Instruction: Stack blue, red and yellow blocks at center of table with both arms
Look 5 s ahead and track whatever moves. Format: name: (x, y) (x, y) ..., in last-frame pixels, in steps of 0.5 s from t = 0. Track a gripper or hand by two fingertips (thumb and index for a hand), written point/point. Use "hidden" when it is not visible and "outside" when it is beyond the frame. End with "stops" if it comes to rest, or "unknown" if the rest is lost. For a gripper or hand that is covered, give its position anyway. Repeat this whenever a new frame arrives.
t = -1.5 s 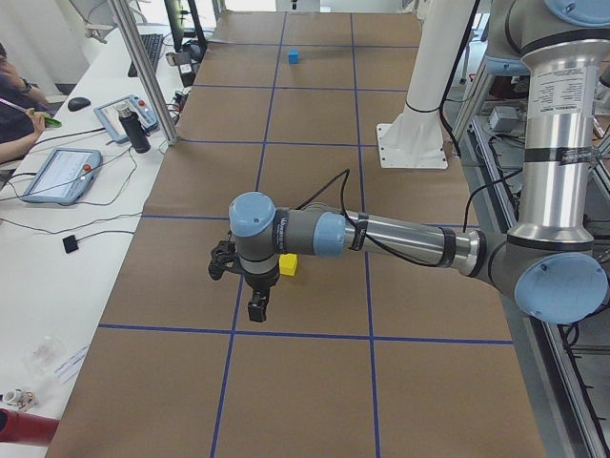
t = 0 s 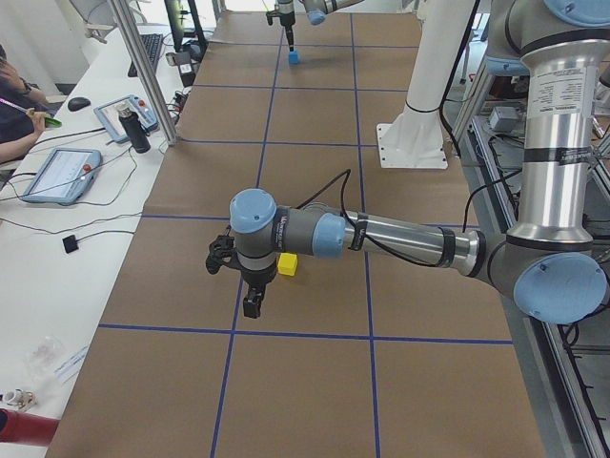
blue block: (293, 56) (292, 57) (291, 58) (287, 61) (273, 71) (274, 94) (282, 122) (284, 131) (286, 136) stops
robot's left gripper: (256, 314)/(267, 283) (256, 315)/(267, 283) (258, 316)/(269, 284) (257, 316)/(268, 284) (249, 308)/(262, 278) (248, 308)/(260, 278) (248, 312)/(260, 281) (245, 316)/(258, 285) (245, 315)/(258, 284) (241, 311)/(255, 280) (233, 269)/(242, 241)
robot's right gripper: (292, 52)/(290, 43) (294, 57)/(292, 48) (294, 59)/(293, 52) (288, 57)/(286, 53) (270, 65)/(269, 60) (274, 108)/(274, 101) (283, 132)/(284, 124) (287, 138)/(287, 130) (288, 141)/(288, 133) (288, 142)/(288, 128) (274, 122)/(275, 109)

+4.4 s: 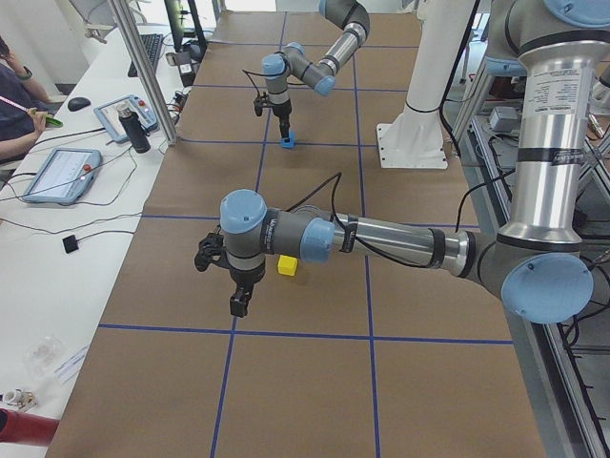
red block: hidden (281, 233) (281, 233) (281, 233) (281, 233) (281, 233) (281, 233) (282, 231) (283, 229) (278, 201) (275, 164)
robot's left gripper: (242, 312)/(256, 282) (230, 277)/(242, 248) (260, 229)/(256, 206) (277, 223)/(265, 204) (278, 230)/(265, 212) (282, 235)/(269, 217) (285, 237)/(273, 220) (285, 240)/(273, 223) (283, 237)/(276, 227) (281, 213)/(275, 204) (276, 162)/(275, 153)
robot's right gripper: (288, 143)/(288, 129) (276, 125)/(277, 112) (264, 97)/(266, 85) (261, 78)/(262, 67) (263, 73)/(262, 61) stops

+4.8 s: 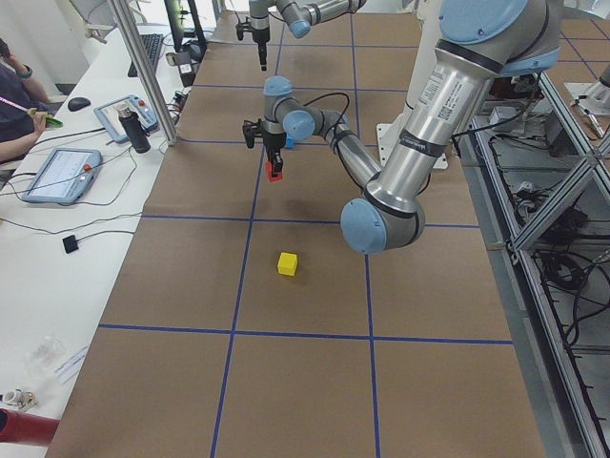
red block: (274, 172) (279, 147) (284, 125) (284, 126) stops
robot's left gripper: (274, 177)/(271, 167) (283, 143)/(284, 134) (283, 129)/(285, 121) (283, 129)/(285, 121) (283, 132)/(285, 125) (284, 134)/(286, 126) (283, 133)/(286, 120) (278, 126)/(280, 110) (264, 143)/(267, 125) (260, 200)/(268, 181) (267, 244)/(276, 223)
robot's right gripper: (265, 71)/(264, 60) (265, 71)/(265, 60) (266, 71)/(265, 60) (266, 70)/(266, 59) (267, 69)/(267, 58) (267, 69)/(267, 58) (267, 68)/(266, 57) (265, 50)/(264, 41) (271, 28)/(269, 19) (282, 22)/(280, 14) (284, 22)/(283, 14)

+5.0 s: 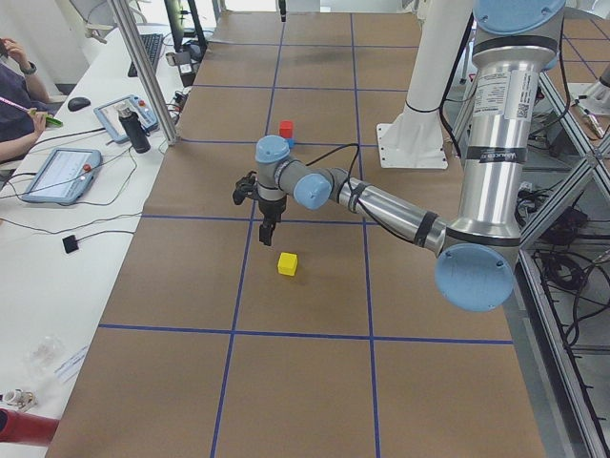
yellow block: (287, 264) (287, 264) (287, 264) (287, 264) (287, 264) (287, 264) (287, 264) (287, 238) (288, 187) (289, 136) (288, 120)
hand on the left: (5, 49)/(3, 40) (5, 62)/(4, 54) (4, 62)/(3, 55) stops
robot's left gripper: (267, 244)/(276, 222) (263, 265)/(270, 242) (267, 267)/(274, 245) (274, 269)/(280, 247) (278, 272)/(285, 250) (282, 275)/(288, 253) (284, 274)/(289, 256) (288, 257)/(292, 244) (280, 188)/(282, 177) (291, 132)/(291, 123) (291, 116)/(290, 107)

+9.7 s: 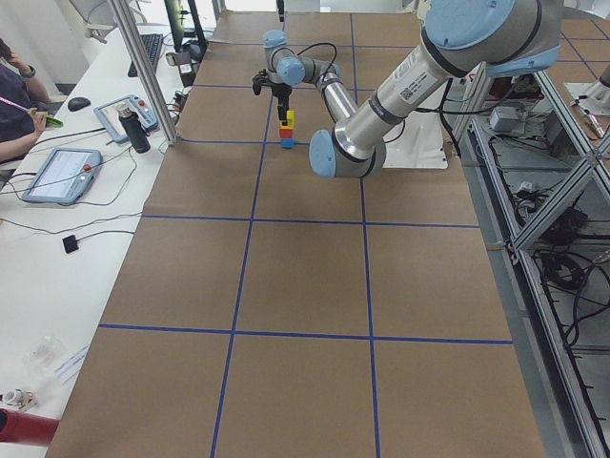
robot's left gripper: (285, 126)/(287, 114) (283, 124)/(285, 110) (281, 115)/(283, 99) (278, 152)/(283, 135) (248, 243)/(261, 221) (233, 318)/(248, 287) (226, 323)/(242, 292) (229, 329)/(243, 297) (230, 329)/(244, 297) stops
robot's right gripper: (282, 22)/(281, 14) (282, 22)/(281, 14) (282, 21)/(281, 13) (284, 16)/(283, 8) (284, 14)/(283, 6) (287, 15)/(287, 7) (289, 13)/(289, 6) (294, 9)/(295, 3) (297, 3)/outside stops

